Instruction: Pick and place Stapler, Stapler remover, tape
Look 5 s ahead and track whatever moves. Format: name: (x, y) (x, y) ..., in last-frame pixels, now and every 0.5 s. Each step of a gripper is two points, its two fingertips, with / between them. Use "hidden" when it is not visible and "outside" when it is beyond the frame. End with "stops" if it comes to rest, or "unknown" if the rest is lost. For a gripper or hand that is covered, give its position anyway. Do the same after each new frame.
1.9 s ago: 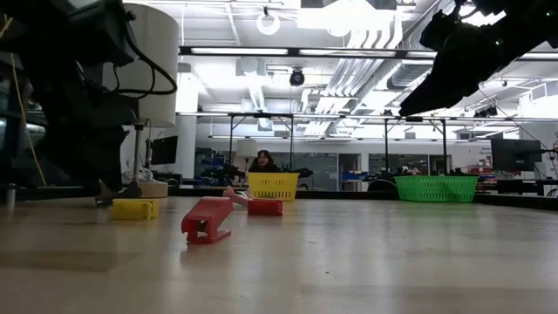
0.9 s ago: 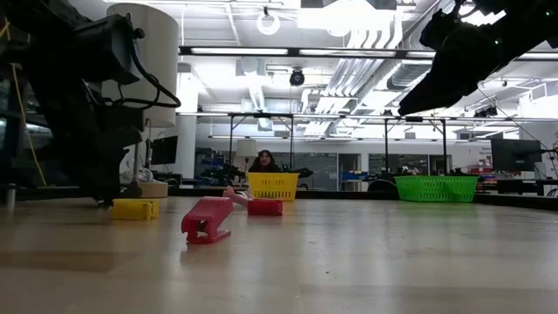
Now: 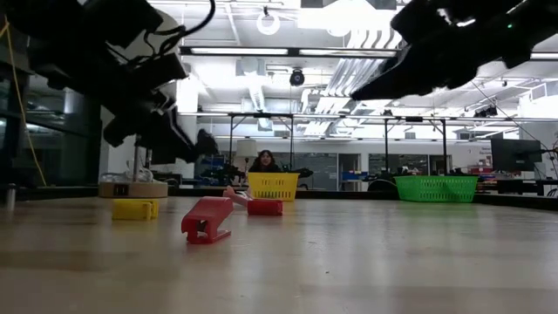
black staple remover: (201, 145) (220, 119) (219, 119) (218, 120) (217, 120) (217, 120) (218, 122) (219, 124) (220, 127) (266, 133) (324, 140)
robot's left gripper: (197, 153)/(196, 156) (216, 125)/(214, 131) (215, 126)/(214, 131) (214, 128)/(212, 134) (214, 128)/(212, 134) (214, 127)/(212, 133) (214, 127)/(213, 133) (219, 123)/(217, 128) (220, 120)/(217, 129) (216, 124)/(212, 137) (213, 125)/(211, 138)
robot's right gripper: (360, 95)/(352, 98) (305, 104)/(303, 93) (231, 113)/(236, 99) (223, 118)/(226, 105) (223, 127)/(224, 114) (221, 121)/(223, 111) (220, 118)/(221, 112) (220, 118)/(222, 112) (221, 120)/(222, 116) (248, 136)/(249, 131) (347, 134)/(350, 130)

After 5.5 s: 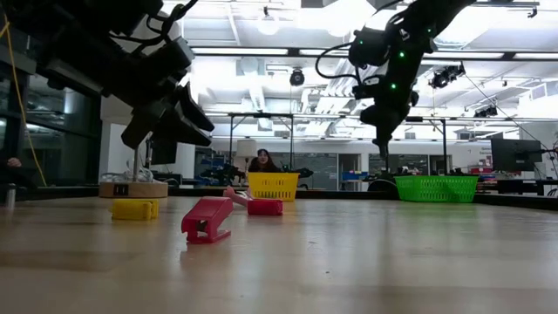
black staple remover: (383, 147) (392, 147) (401, 147) (413, 145) (430, 166) (426, 164) hidden hidden hidden hidden hidden
robot's left gripper: (212, 126)/(209, 140) (195, 130)/(194, 146) (193, 130)/(195, 145) (208, 151)/(210, 158) (207, 154)/(208, 161) (204, 157)/(205, 165) (204, 157)/(205, 164) (203, 159)/(203, 166) (200, 161)/(201, 168) (209, 160)/(204, 167) (210, 159)/(206, 165)
robot's right gripper: (379, 143)/(382, 141) (372, 145)/(374, 143) (396, 163)/(399, 160) (409, 141)/(413, 139) (425, 161)/(430, 159) (420, 159)/(428, 156) (418, 157)/(428, 155) (415, 157)/(431, 155) (412, 159)/(429, 158) (372, 148)/(384, 149) (348, 137)/(357, 139)

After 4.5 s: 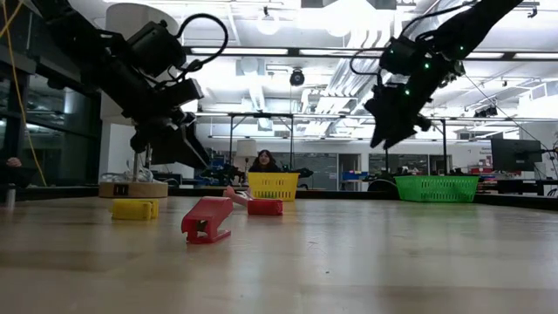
robot's left gripper: (209, 160)/(204, 167) (210, 159)/(206, 165) (191, 174)/(187, 181) stops
robot's right gripper: (372, 148)/(384, 149) (348, 137)/(357, 139) (323, 148)/(331, 149) (287, 183)/(299, 179) (271, 196)/(284, 193) (252, 208)/(266, 205) (248, 204)/(264, 204) (249, 202)/(266, 203) (245, 201)/(261, 203) (228, 207)/(247, 205) (223, 198)/(242, 196)

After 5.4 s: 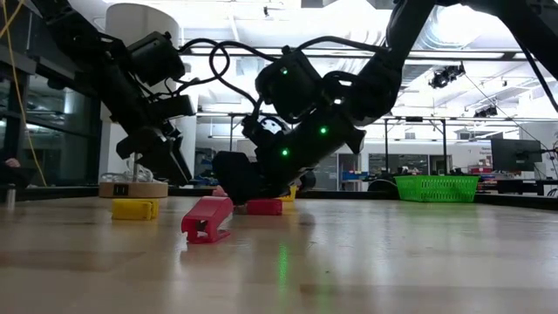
pink staple remover: (228, 196) (228, 195) (296, 174) (362, 157) (406, 154) (434, 161) hidden hidden hidden hidden hidden
robot's right gripper: (229, 202)/(242, 201) (233, 203)/(240, 201) (297, 179)/(301, 176) (381, 145)/(385, 140) (417, 153)/(421, 149) (438, 159)/(443, 155) (437, 160)/(444, 154) (434, 159)/(444, 151) (408, 135)/(418, 129) (371, 118)/(380, 114) (331, 91)/(337, 92)

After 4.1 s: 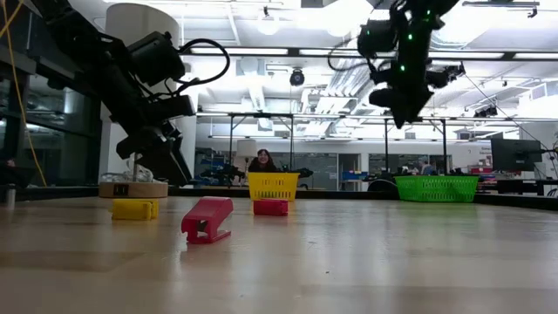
red mini stapler: (270, 208) (270, 208) (270, 208) (270, 208) (270, 208) (269, 208) (265, 208) (262, 208) (258, 208) (256, 208) (264, 185)
robot's left gripper: (189, 177)/(184, 182) (189, 177)/(184, 182) (188, 177)/(184, 183) (174, 186)/(171, 191) (150, 204)/(151, 206) (149, 206)/(150, 207) (151, 205)/(152, 206) (158, 204)/(154, 201) stops
robot's right gripper: (402, 130)/(412, 125) (363, 114)/(371, 111) (328, 94)/(333, 95) (296, 141)/(300, 140) (286, 184)/(296, 178) (284, 218)/(297, 210) (271, 224)/(287, 215) (280, 232)/(296, 224) (272, 232)/(285, 223) (265, 238)/(275, 230) (266, 224)/(268, 222)

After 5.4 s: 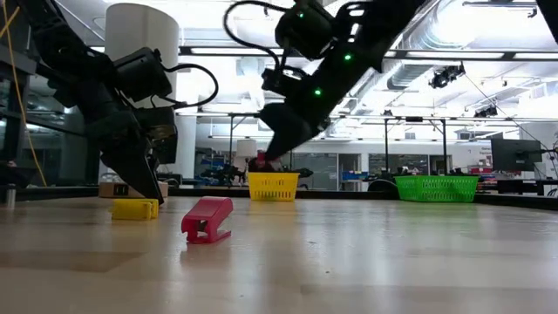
red mini stapler: (269, 160) (283, 153) (283, 165) hidden hidden hidden hidden hidden hidden hidden hidden
robot's right gripper: (267, 160)/(270, 159) (280, 154)/(282, 154) (281, 166)/(284, 166) (277, 163)/(284, 161) (275, 127)/(274, 128) (274, 121)/(255, 118) (276, 163)/(237, 144) (248, 173)/(206, 151) (243, 193)/(201, 170) (232, 221)/(191, 195) (234, 211)/(205, 197)

